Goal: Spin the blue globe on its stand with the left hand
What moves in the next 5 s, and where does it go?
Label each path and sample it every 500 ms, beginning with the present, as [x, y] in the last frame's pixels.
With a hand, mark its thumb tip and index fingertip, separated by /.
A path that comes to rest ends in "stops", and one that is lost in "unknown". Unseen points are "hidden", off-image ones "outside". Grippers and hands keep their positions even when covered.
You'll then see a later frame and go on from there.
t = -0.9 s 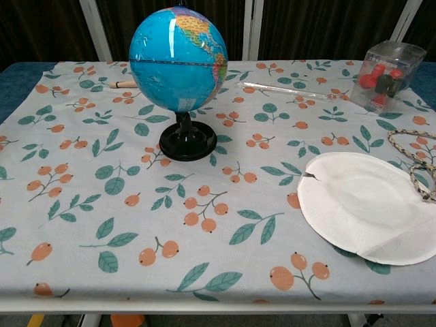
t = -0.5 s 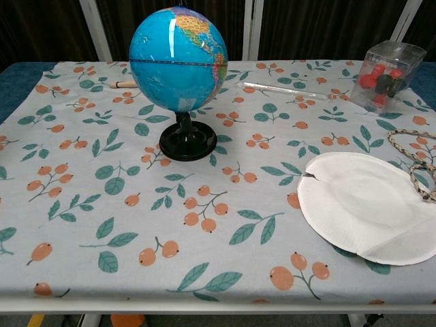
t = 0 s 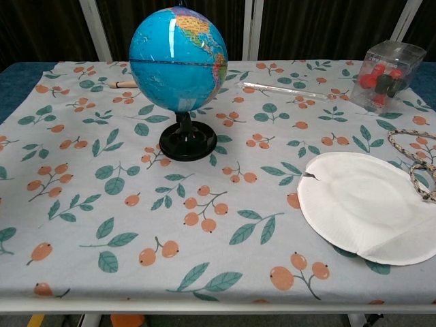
blue globe on black stand: [180, 74] [180, 74] [180, 74] [178, 73] [189, 73] [181, 67] [181, 75] [180, 73] [179, 72] [174, 69] [182, 72]
left robot hand: outside [107, 114]/[167, 0] [139, 125]/[203, 19] [129, 127]/[189, 24] [106, 129]/[158, 36] [87, 114]/[131, 12] [118, 108]/[172, 1] [147, 124]/[207, 13] [142, 132]/[200, 29] [122, 125]/[175, 22] [97, 112]/[142, 7]

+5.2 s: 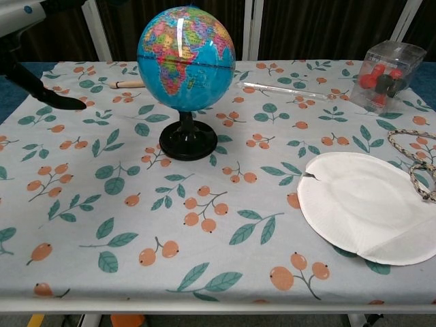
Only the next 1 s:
blue globe on black stand: [187, 73] [178, 74] [177, 74]
left robot hand: [85, 106]/[127, 0] [135, 121]/[191, 10] [136, 127]/[190, 22]

